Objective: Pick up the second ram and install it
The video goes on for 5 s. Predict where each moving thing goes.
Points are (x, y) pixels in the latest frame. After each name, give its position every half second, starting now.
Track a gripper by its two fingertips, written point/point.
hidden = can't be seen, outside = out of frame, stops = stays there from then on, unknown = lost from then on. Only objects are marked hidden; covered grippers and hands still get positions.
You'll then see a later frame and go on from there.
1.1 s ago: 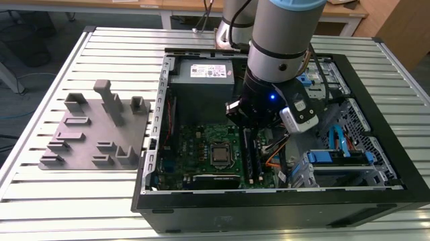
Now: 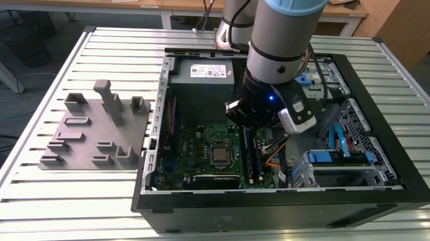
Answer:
gripper: (251, 135)/(250, 135) (249, 131)/(248, 131) (247, 130)/(247, 130) (246, 130)/(246, 130) (246, 131)/(245, 131) (245, 132)/(245, 132) (245, 131)/(245, 131) (246, 130)/(246, 130) (247, 134)/(246, 134) (248, 142)/(247, 142) (249, 150)/(248, 150)

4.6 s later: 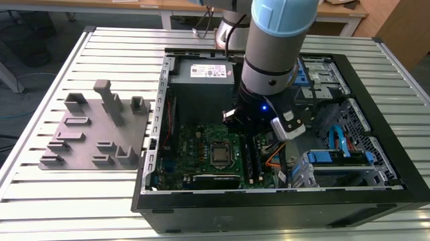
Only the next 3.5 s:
gripper: (248, 144)/(248, 144) (249, 152)/(248, 152) (249, 155)/(249, 155) (249, 156)/(249, 156) (249, 156)/(249, 156) (249, 156)/(249, 156) (250, 152)/(250, 152) (252, 148)/(251, 148)

